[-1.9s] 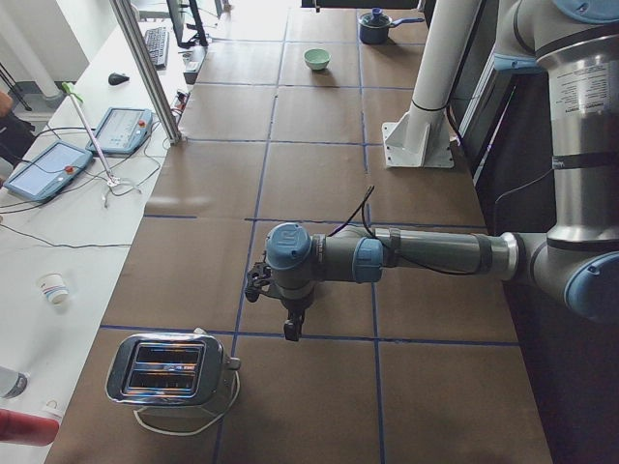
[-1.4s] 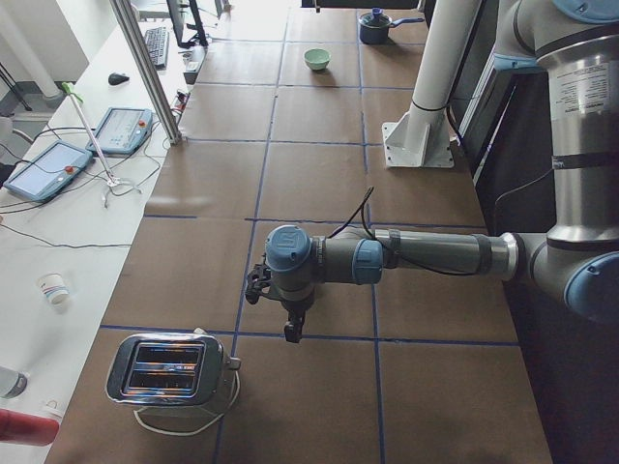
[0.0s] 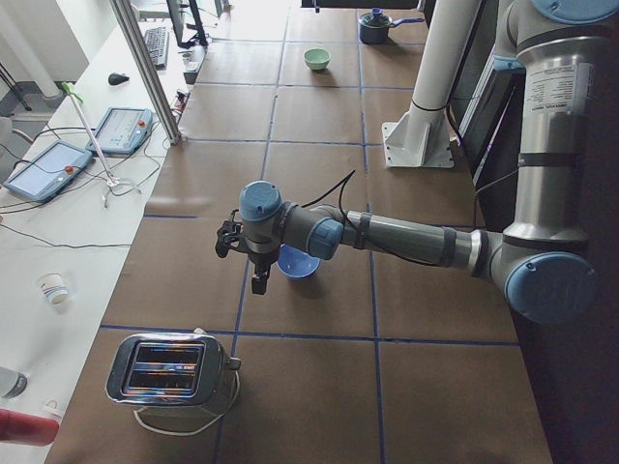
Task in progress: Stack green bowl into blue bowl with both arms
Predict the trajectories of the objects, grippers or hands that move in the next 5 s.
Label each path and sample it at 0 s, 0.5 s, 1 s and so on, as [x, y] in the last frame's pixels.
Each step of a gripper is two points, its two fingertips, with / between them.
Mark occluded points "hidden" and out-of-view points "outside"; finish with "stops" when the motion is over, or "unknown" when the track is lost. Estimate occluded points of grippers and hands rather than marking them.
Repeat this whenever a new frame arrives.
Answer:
blue bowl: [299, 262] [299, 262] [297, 256] [295, 250] [297, 209] [300, 168] [304, 136] [308, 136] stops
robot's left gripper: [267, 287]/[272, 258] [282, 289]/[284, 263] [292, 288]/[294, 267] [296, 258]/[296, 257] [275, 198]/[275, 197] [296, 153]/[296, 152] [309, 148]/[309, 147] [313, 148]/[313, 147] [309, 154]/[309, 144] [283, 191]/[290, 172] [277, 282]/[290, 255]
robot's right gripper: [316, 11]/[313, 4] [316, 12]/[314, 4] [316, 12]/[314, 4] [316, 12]/[314, 4] [316, 12]/[314, 4] [316, 12]/[314, 4] [316, 12]/[314, 4] [316, 12]/[314, 4] [315, 12]/[312, 4] [309, 19]/[308, 12] [310, 29]/[311, 23]

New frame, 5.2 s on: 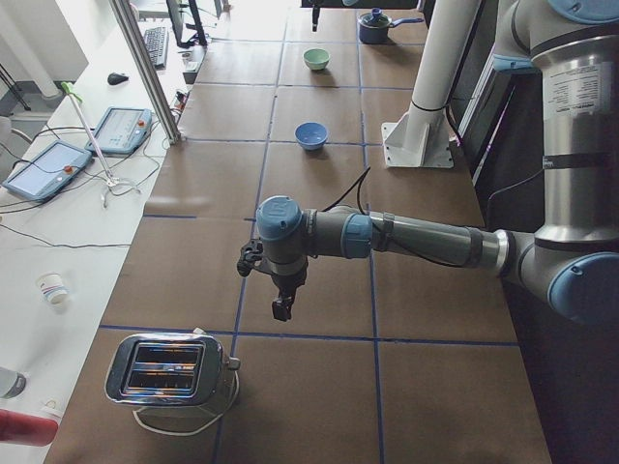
green bowl: [316, 59] [316, 59] [316, 59] [314, 60] [309, 62] [297, 77] [303, 99] [308, 121] [311, 131] stops
robot's left gripper: [288, 315]/[300, 283] [293, 326]/[305, 294] [292, 325]/[305, 293] [292, 325]/[305, 292] [292, 325]/[305, 293] [293, 327]/[305, 295] [292, 327]/[305, 294] [293, 326]/[305, 293] [293, 325]/[305, 292] [293, 325]/[304, 292] [295, 331]/[304, 297]
robot's right gripper: [313, 30]/[314, 24] [318, 41]/[319, 34] [314, 55]/[316, 49] [318, 53]/[319, 51] [311, 55]/[311, 55] [303, 81]/[303, 81] [313, 110]/[314, 110] [317, 121]/[317, 120] [320, 123]/[320, 123] [312, 119]/[317, 113] [282, 72]/[286, 62]

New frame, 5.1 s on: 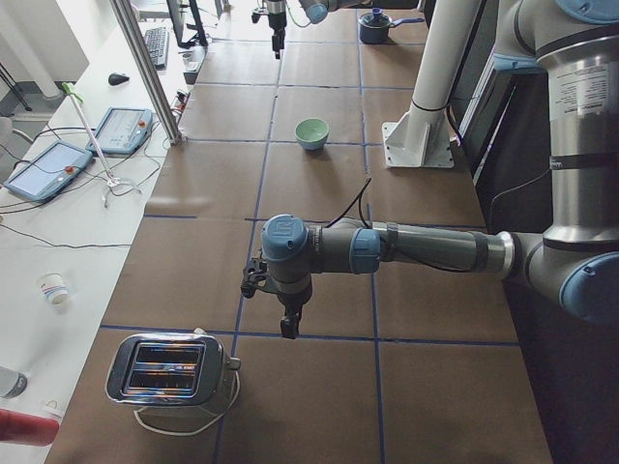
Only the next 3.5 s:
robot's right gripper: [278, 61]/[282, 51] [287, 11]/[285, 2] [318, 3]/outside stops

